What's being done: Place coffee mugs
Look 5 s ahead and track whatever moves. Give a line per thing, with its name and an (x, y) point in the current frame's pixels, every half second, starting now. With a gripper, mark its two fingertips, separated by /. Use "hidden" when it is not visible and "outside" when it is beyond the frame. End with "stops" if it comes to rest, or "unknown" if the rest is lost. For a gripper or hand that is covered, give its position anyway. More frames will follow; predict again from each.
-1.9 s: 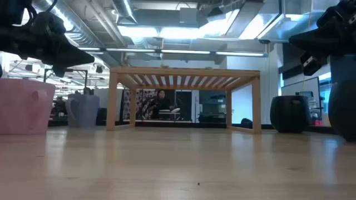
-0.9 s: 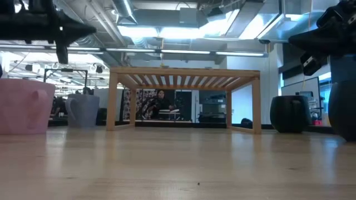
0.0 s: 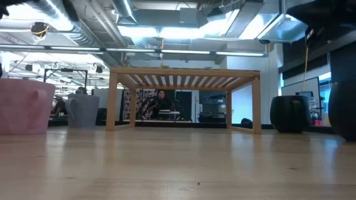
black mug: (349, 111) (349, 111) (349, 111) (349, 111) (328, 86) (306, 60) (285, 34) (239, 31) (226, 56) (224, 60) (221, 63)
robot's right gripper: (286, 12)/(286, 12) (276, 13)/(276, 13) (335, 34)/(342, 45) (346, 76)/outside (342, 100)/(349, 102) (344, 100)/(344, 100) (270, 21)/(270, 22) (229, 24)/(229, 24) (216, 50)/(216, 50) (215, 58)/(215, 58) (210, 57)/(213, 59)

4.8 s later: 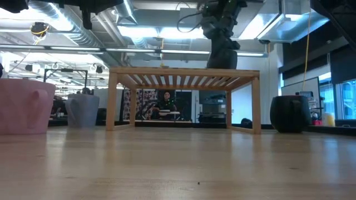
black mug: (290, 114) (290, 114) (290, 114) (290, 114) (290, 114) (290, 114) (290, 114) (292, 114) (295, 103) (290, 77) (268, 46)
robot's left gripper: outside outside outside (121, 3)/(121, 3) (121, 3)/(121, 3) (122, 7)/(122, 7) stops
robot's right gripper: (212, 57)/(213, 58) (209, 57)/(212, 59) (221, 31)/(224, 33) (244, 15)/(246, 17) (275, 56)/(281, 58) (280, 94)/(287, 95) (277, 96)/(283, 96) (286, 111)/(291, 110) (290, 108)/(291, 108) (283, 77)/(283, 77) (264, 37)/(264, 37)

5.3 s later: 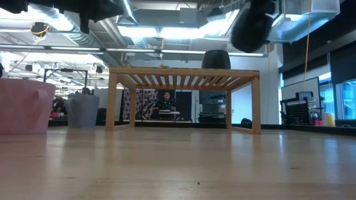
black mug: (251, 33) (230, 32) (209, 31) (194, 29) (200, 43) (199, 51) (193, 53) (192, 54) (190, 54) stops
robot's left gripper: (123, 11)/(123, 11) (123, 15)/(123, 15) (124, 15)/(124, 15) (123, 18)/(123, 18) (123, 19)/(123, 19) (123, 19)/(123, 19) (123, 19)/(123, 19) (123, 19)/(123, 19) (123, 21)/(124, 19) (122, 26)/(124, 21) (123, 24)/(124, 20)
robot's right gripper: (245, 26)/(245, 26) (206, 8)/(206, 8) (194, 18)/(194, 18) (186, 18)/(186, 18) (193, 34)/(193, 34) (191, 49)/(191, 49) (186, 47)/(190, 50) (182, 44)/(187, 48) (194, 10)/(198, 15) (205, 10)/(209, 15) (204, 16)/(209, 23)

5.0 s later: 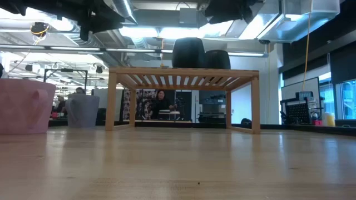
black mug: (189, 54) (189, 54) (189, 54) (189, 54) (189, 54) (189, 54) (186, 54) (189, 49) (180, 53) (188, 61) (186, 62)
robot's left gripper: (123, 24)/(124, 20) (119, 10)/(119, 4) (119, 18)/(120, 13) (120, 20)/(120, 15) stops
robot's right gripper: (204, 16)/(209, 23) (194, 21)/(202, 25) (195, 32)/(205, 35) (192, 36)/(202, 38) (193, 39)/(202, 41) (191, 50)/(200, 52) (193, 53)/(196, 53) (193, 43)/(196, 43) (183, 45)/(186, 46) (189, 57)/(192, 57) (184, 58)/(193, 60)

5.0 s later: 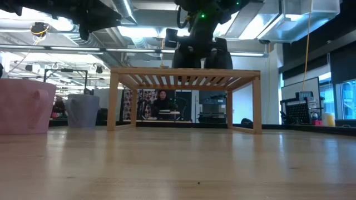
black mug: hidden hidden hidden hidden hidden hidden hidden (302, 89) (261, 101) (239, 106) (239, 106)
robot's right gripper: (184, 58)/(193, 60) (185, 43)/(199, 44) (207, 7)/(221, 17) outside/(349, 5) outside outside outside (277, 77)/(277, 77) (220, 93)/(221, 93) (213, 82)/(221, 85) (242, 1)/(259, 22)

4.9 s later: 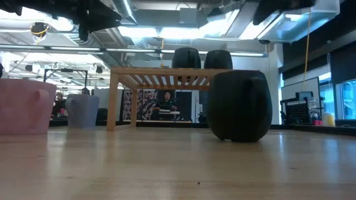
black mug: (239, 106) (239, 106) (236, 107) (234, 107) (224, 94) (214, 81) (180, 42) (158, 26) (155, 42) (153, 57) (153, 60)
robot's left gripper: (120, 23)/(121, 17) (120, 27)/(120, 22) (119, 28)/(120, 23) (119, 29)/(121, 23) (119, 29)/(121, 23) (119, 29)/(121, 23) (120, 24)/(120, 18) (112, 28)/(109, 21) (110, 31)/(107, 24) stops
robot's right gripper: (236, 5)/(251, 26) (264, 55)/(280, 68) (244, 89)/(261, 96) (226, 102)/(244, 106) (241, 105)/(246, 106) (223, 76)/(227, 76) (180, 14)/(184, 16) (148, 14)/(151, 15) (151, 35)/(153, 36) (150, 51)/(153, 52) (151, 57)/(153, 58)

